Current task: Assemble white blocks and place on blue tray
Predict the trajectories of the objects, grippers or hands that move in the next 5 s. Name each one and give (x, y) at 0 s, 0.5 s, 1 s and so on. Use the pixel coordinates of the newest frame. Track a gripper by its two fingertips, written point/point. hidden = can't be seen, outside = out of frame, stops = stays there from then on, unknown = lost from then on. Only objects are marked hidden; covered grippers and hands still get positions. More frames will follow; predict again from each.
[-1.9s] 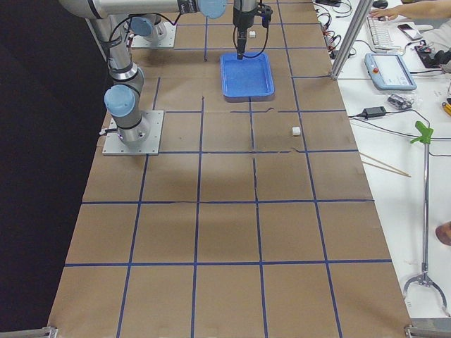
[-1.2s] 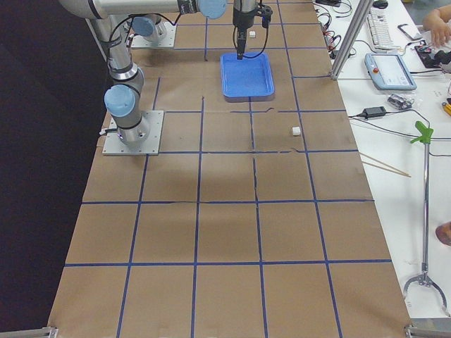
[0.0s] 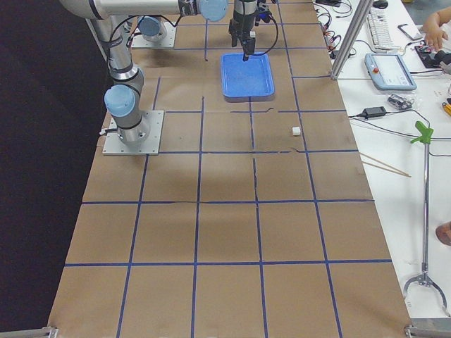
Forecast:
small white block: hidden hidden hidden hidden (252, 53) (249, 59) (246, 67) (244, 71) stops
robot's left gripper: (256, 22)/(256, 31) (253, 30)/(253, 38) (253, 33)/(253, 37) (258, 34)/(257, 38) (255, 50)/(251, 53) (248, 63)/(242, 64) (246, 71)/(240, 72) (249, 71)/(240, 72) (253, 57)/(237, 59) (243, 20)/(227, 23) outside/(223, 1)
robot's right gripper: (234, 49)/(247, 61) (239, 64)/(258, 72) (259, 84)/(280, 88) (286, 102)/(307, 101) (292, 109)/(312, 108) (290, 120)/(310, 120) (288, 126)/(307, 126) (287, 129)/(305, 128) (284, 131)/(302, 129) (288, 131)/(300, 130) (293, 131)/(300, 130)

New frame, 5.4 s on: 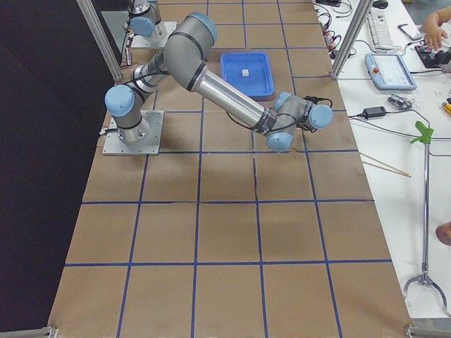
robot's right gripper: (296, 124)/(303, 123) (287, 105)/(294, 104) (267, 89)/(274, 88) (256, 79)/(262, 79) (246, 76)/(252, 76) (244, 78)/(250, 78) stops

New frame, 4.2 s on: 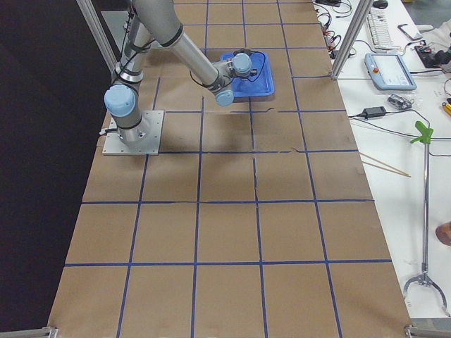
robot's right gripper: (241, 76)/(247, 76) (241, 76)/(248, 76) (242, 76)/(248, 75) (242, 76)/(248, 76) (242, 76)/(248, 75) (242, 76)/(248, 75) (240, 76)/(250, 75) (241, 74)/(254, 74) (246, 69)/(262, 71) (248, 65)/(263, 73) (249, 62)/(256, 76)

